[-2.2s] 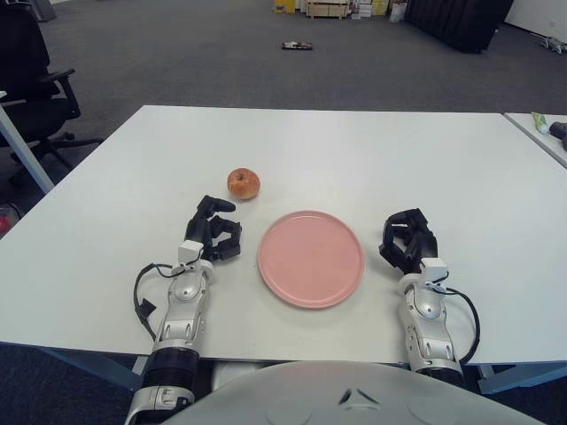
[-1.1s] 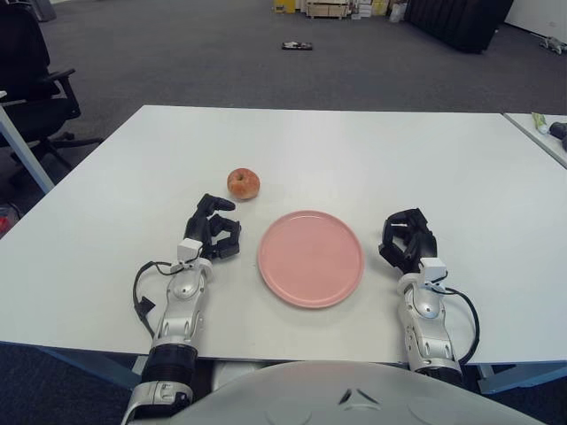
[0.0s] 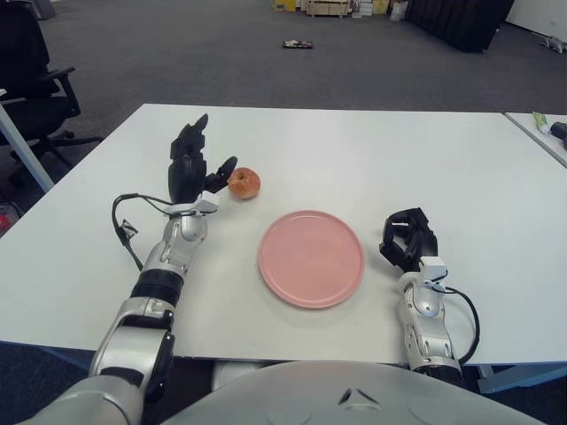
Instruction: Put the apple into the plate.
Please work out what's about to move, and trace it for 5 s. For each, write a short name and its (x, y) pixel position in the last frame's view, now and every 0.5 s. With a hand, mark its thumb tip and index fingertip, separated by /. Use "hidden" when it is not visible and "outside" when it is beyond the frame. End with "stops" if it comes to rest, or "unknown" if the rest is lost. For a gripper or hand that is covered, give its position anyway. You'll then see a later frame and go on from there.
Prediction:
left robot hand: (236, 158)/(206, 114) (263, 182)/(243, 120) (258, 205)/(252, 143) (253, 210)/(251, 149) (251, 208)/(249, 150) (247, 208)/(247, 155) (243, 208)/(246, 162) (238, 207)/(246, 169) stops

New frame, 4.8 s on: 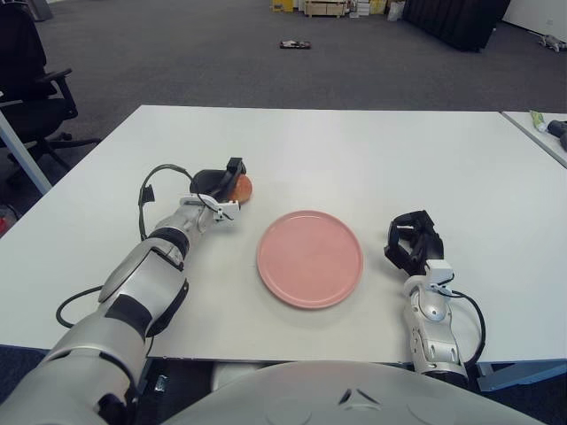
red apple: (237, 188) (234, 186) (237, 184) (251, 177) (266, 170) (283, 170) (304, 206) (313, 257) (315, 260) stops
left robot hand: (237, 206)/(245, 172) (239, 205)/(240, 171) (242, 203)/(243, 168) (256, 197)/(260, 159) (271, 192)/(277, 150) (286, 194)/(297, 149) (302, 230)/(325, 187) (303, 277)/(339, 244) (301, 277)/(341, 253) (303, 276)/(341, 251) (306, 283)/(352, 247)

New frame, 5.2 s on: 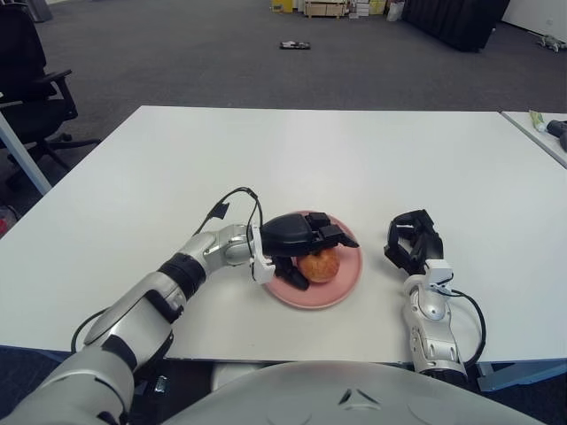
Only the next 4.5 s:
left robot hand: (307, 287)/(358, 245) (312, 290)/(363, 236) (310, 282)/(359, 230) (303, 253)/(344, 199) (280, 211)/(302, 153) (246, 205)/(235, 142) (240, 198)/(237, 174) (242, 201)/(241, 193) (246, 206)/(246, 199) (246, 207)/(246, 199)

